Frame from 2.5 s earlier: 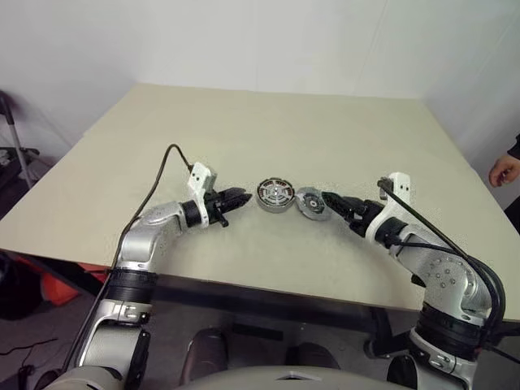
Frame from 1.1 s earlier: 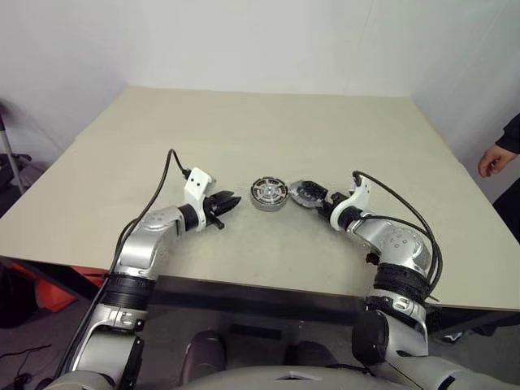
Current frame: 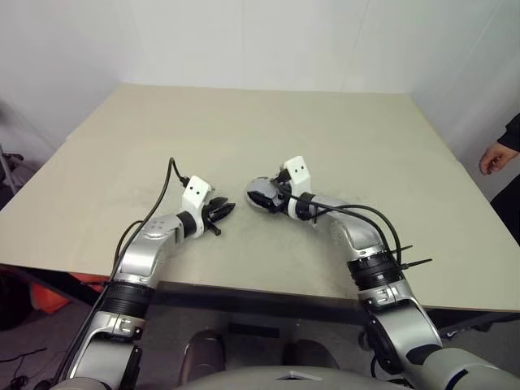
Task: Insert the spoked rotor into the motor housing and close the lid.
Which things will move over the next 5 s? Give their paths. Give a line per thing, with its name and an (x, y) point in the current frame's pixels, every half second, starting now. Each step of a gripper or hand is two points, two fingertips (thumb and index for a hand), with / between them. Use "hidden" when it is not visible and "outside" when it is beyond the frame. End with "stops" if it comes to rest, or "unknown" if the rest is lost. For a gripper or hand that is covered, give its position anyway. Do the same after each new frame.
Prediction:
left gripper: (236, 204)/(228, 198) (234, 206)/(226, 201) (230, 210)/(222, 205) (228, 211)/(221, 206) (227, 212)/(219, 207) (242, 198)/(235, 195) (259, 180)/(255, 179) (248, 189)/(245, 187) (239, 181)/(235, 179) (255, 185)/(251, 183) (259, 185)/(255, 183)
right gripper: (246, 193)/(262, 182) (248, 192)/(263, 181) (252, 185)/(267, 177) (251, 188)/(266, 179) (252, 190)/(267, 180) (252, 191)/(267, 181) (252, 192)/(267, 181) (255, 190)/(271, 181) (257, 189)/(273, 180) stops
human hand: (492, 170)/(485, 174) (491, 171)/(484, 176) (490, 171)/(483, 176) (489, 171)/(481, 176) (489, 173)/(481, 178) (489, 174)/(481, 180) (490, 176)/(482, 182) (496, 180)/(489, 185) (500, 180)/(493, 185) (505, 181)/(497, 186) (508, 180)/(499, 185)

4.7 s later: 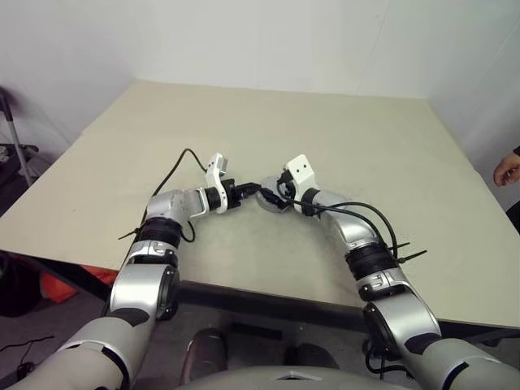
round motor housing with spoked rotor: (274, 195) (275, 195) (276, 196) (277, 196) (280, 199) (283, 208) stops
round gray lid: (274, 192) (275, 192) (276, 192) (277, 193) (280, 194) (283, 203) stops
left gripper: (262, 186)/(258, 184) (257, 182)/(253, 181) (250, 176)/(247, 175) (244, 171)/(240, 169) (245, 169)/(242, 168) (258, 170)/(254, 169) (265, 181)/(261, 179) (268, 194)/(264, 192) (271, 205)/(267, 203) (272, 207)/(269, 206) (273, 209)/(268, 207)
right gripper: (260, 188)/(276, 180) (261, 190)/(278, 180) (263, 191)/(281, 180) (265, 193)/(284, 180) (270, 197)/(287, 181) (273, 207)/(289, 188) (273, 210)/(289, 191) (272, 211)/(289, 192) (271, 210)/(287, 191) (269, 202)/(287, 184) (290, 197)/(305, 193)
human hand: (507, 181)/(499, 186) (508, 181)/(500, 185) (510, 181)/(501, 186) (511, 181)/(502, 186) (516, 186)/(509, 190) (518, 188)/(513, 192) (518, 188)/(511, 192) (516, 187)/(508, 191) (514, 186)/(505, 190) stops

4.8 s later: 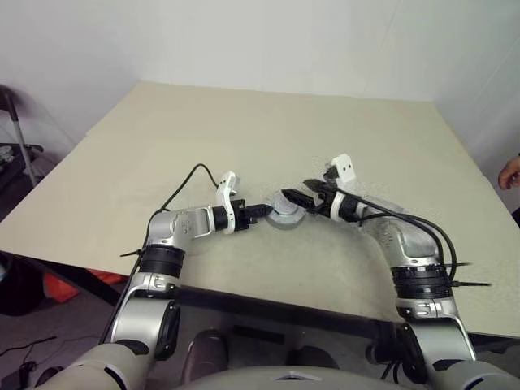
round motor housing with spoked rotor: (284, 212) (283, 211) (280, 210) (279, 206) (265, 181) (250, 161) (240, 153) (240, 157) (241, 161) (206, 171) (152, 184)
round gray lid: (285, 207) (283, 206) (280, 205) (279, 202) (265, 176) (250, 156) (240, 148) (240, 152) (241, 157) (206, 167) (152, 180)
left gripper: (274, 208)/(270, 206) (271, 210)/(266, 208) (267, 210)/(263, 208) (263, 211)/(259, 210) (237, 175)/(234, 178) (225, 151)/(224, 164) (234, 136)/(235, 163) (233, 143)/(234, 165) (232, 150)/(233, 168) (197, 161)/(198, 177) (142, 174)/(145, 190)
right gripper: (280, 190)/(303, 181) (305, 207)/(309, 211) (271, 200)/(278, 213) (273, 195)/(277, 210) (264, 167)/(267, 184) (249, 147)/(254, 164) (236, 137)/(243, 156) (236, 137)/(244, 160) (236, 137)/(246, 163) (244, 143)/(256, 165) (252, 148)/(268, 166)

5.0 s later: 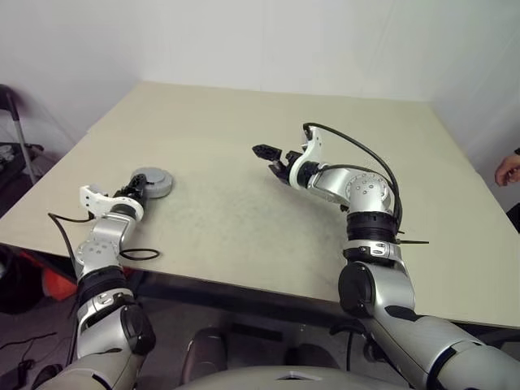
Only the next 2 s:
round gray lid: (152, 180) (142, 184) hidden (142, 184) (142, 184)
left gripper: (142, 174)/(145, 190) (143, 170)/(139, 184) (215, 162)/(189, 151) (253, 210)/(233, 189) (253, 201)/(232, 181)
right gripper: (252, 148)/(268, 166) (263, 166)/(281, 174) (284, 174)/(304, 159) (297, 206)/(314, 183) (296, 203)/(314, 180)

